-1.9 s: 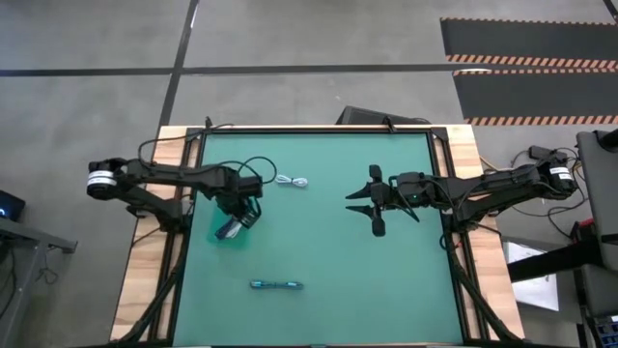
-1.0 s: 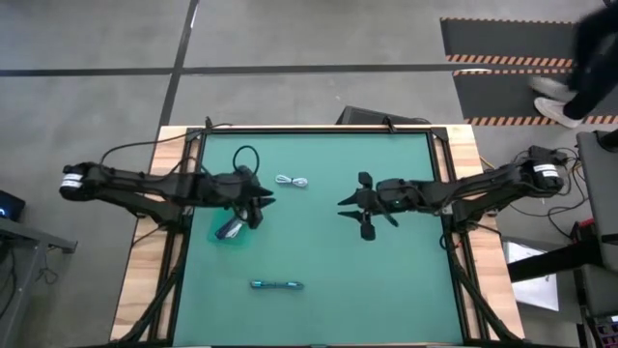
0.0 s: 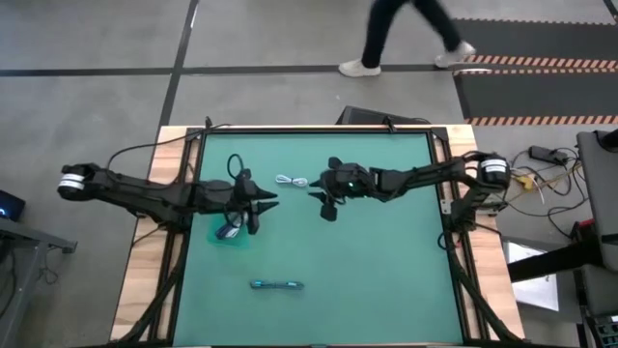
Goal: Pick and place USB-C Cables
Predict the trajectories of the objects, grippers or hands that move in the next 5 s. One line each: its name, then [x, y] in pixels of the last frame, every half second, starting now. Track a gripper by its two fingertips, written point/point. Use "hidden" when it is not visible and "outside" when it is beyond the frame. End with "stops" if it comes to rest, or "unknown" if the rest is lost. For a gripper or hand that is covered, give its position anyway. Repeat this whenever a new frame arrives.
coiled white USB-C cable: [292, 181] [292, 181] [292, 181] [292, 181] [292, 181] [292, 181] [292, 184] [295, 189] [298, 195] stops
robot's left gripper: [277, 196]/[278, 202] [270, 191]/[272, 196] [266, 185]/[267, 190] [268, 183]/[270, 188] [269, 183]/[271, 188] [269, 183]/[271, 188] [271, 182]/[273, 187] [271, 182]/[273, 187] [273, 184]/[275, 190] stops
robot's right gripper: [308, 193]/[309, 187] [295, 180]/[297, 173] [298, 181]/[301, 171] [300, 183]/[302, 173] [301, 186]/[303, 176] [301, 182]/[302, 179] [301, 183]/[301, 182] [303, 190]/[303, 190] [310, 198]/[310, 197] [311, 193]/[311, 193] [309, 199]/[309, 199]

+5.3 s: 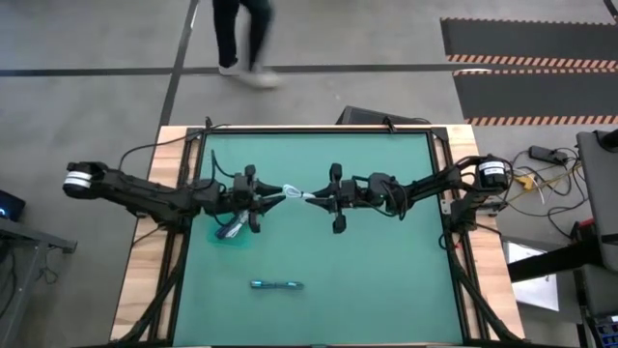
coiled white USB-C cable: [298, 193] [298, 193] [297, 193] [296, 191] [296, 190] [296, 190] [296, 192] [287, 197] hidden hidden [222, 210]
robot's left gripper: [284, 190]/[285, 195] [295, 196]/[296, 201] [296, 192]/[296, 198] [296, 189]/[297, 193] [296, 187]/[297, 191] [297, 189]/[297, 190] [297, 191]/[297, 192] [291, 197]/[291, 198] [265, 202]/[266, 203] [241, 205]/[241, 206] [229, 204]/[229, 205]
robot's right gripper: [306, 198]/[306, 198] [305, 198]/[305, 198] [305, 198]/[305, 198] [305, 198]/[305, 198] [305, 197]/[305, 197] [304, 199]/[304, 196] [305, 204]/[305, 193] [315, 207]/[315, 193] [326, 203]/[326, 189] stops

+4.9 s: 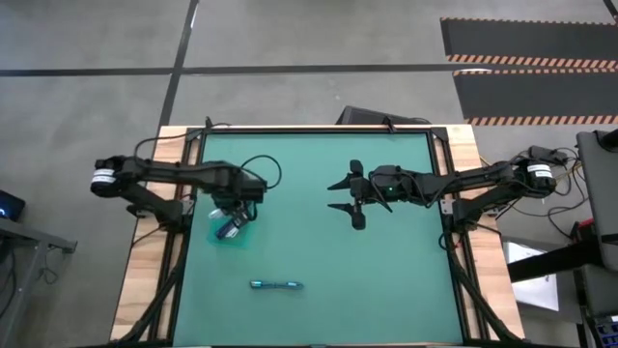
coiled white USB-C cable: [222, 211] [221, 209] [222, 210] [224, 211] [224, 211] hidden hidden hidden hidden [234, 202] [234, 202]
robot's left gripper: [228, 205]/[229, 205] [229, 203]/[229, 203] [230, 206]/[231, 206] [231, 205]/[233, 207] [232, 205]/[233, 207] [232, 206]/[233, 208] [230, 206]/[235, 212] [230, 205]/[235, 213] [261, 218]/[265, 227] [273, 250]/[275, 260] [272, 261]/[273, 273]
robot's right gripper: [328, 204]/[328, 190] [328, 205]/[328, 191] [328, 205]/[328, 191] [328, 205]/[328, 191] [329, 205]/[328, 191] [329, 205]/[329, 191] [329, 205]/[329, 192] [329, 206]/[329, 192] [327, 226]/[326, 213] [318, 252]/[316, 238] [311, 271]/[309, 257]

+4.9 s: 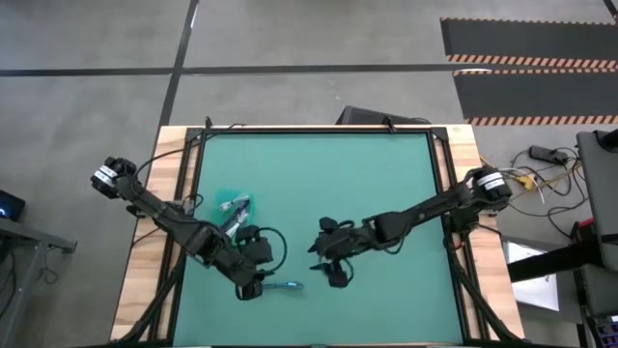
metallic teal pen: [276, 284] [276, 284] [276, 284] [277, 285] [277, 285] [278, 286] [280, 287] [282, 289] [273, 264] [248, 224] [235, 212]
robot's left gripper: [272, 262]/[273, 273] [272, 260]/[273, 271] [274, 270]/[273, 281] [275, 278]/[273, 289] [275, 285]/[273, 296] [276, 287]/[274, 298] [277, 293]/[277, 294] [275, 293]/[275, 294] [270, 267]/[270, 268] [243, 230]/[244, 231] [228, 218]/[230, 219]
robot's right gripper: [311, 268]/[309, 253] [315, 283]/[313, 269] [315, 283]/[312, 268] [315, 282]/[313, 268] [315, 282]/[313, 268] [315, 281]/[313, 266] [315, 281]/[313, 267] [320, 279]/[317, 265] [318, 269]/[314, 255] [317, 251]/[314, 237] [322, 221]/[320, 205]

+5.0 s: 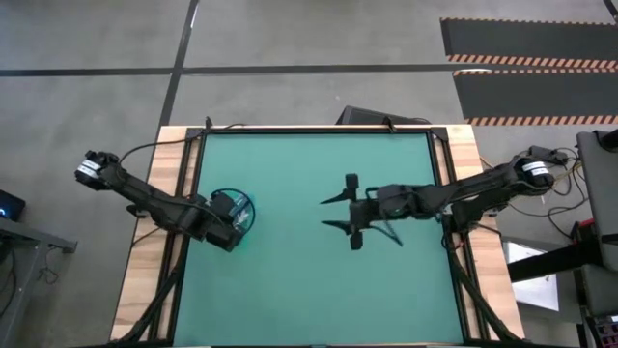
robot's left gripper: [228, 218]/[230, 219] [226, 216]/[227, 216] [224, 213]/[226, 214] [224, 214]/[225, 215] [224, 215]/[225, 215] [223, 215]/[225, 217] [223, 215]/[229, 218] [240, 217]/[244, 222] [266, 230]/[266, 231] [256, 224]/[256, 224] [246, 214]/[246, 215]
robot's right gripper: [322, 221]/[320, 205] [327, 214]/[326, 197] [333, 215]/[331, 198] [333, 214]/[331, 198] [333, 214]/[331, 198] [333, 214]/[332, 198] [333, 214]/[332, 198] [334, 216]/[332, 200] [334, 214]/[332, 198] stops

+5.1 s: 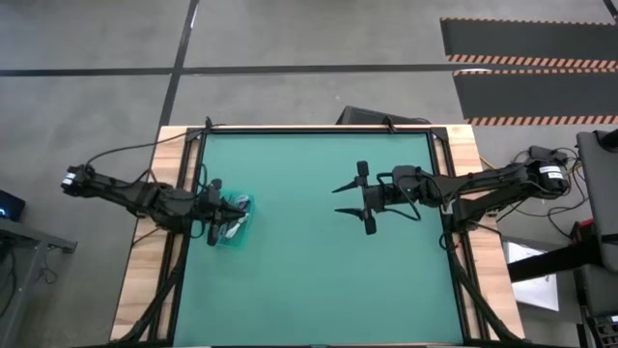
robot's right gripper: [334, 209]/[332, 193] [347, 203]/[345, 187] [365, 199]/[365, 183] [380, 186]/[382, 171] [396, 186]/[398, 171] [400, 188]/[403, 173] [400, 191]/[401, 176] [391, 194]/[393, 181] stops

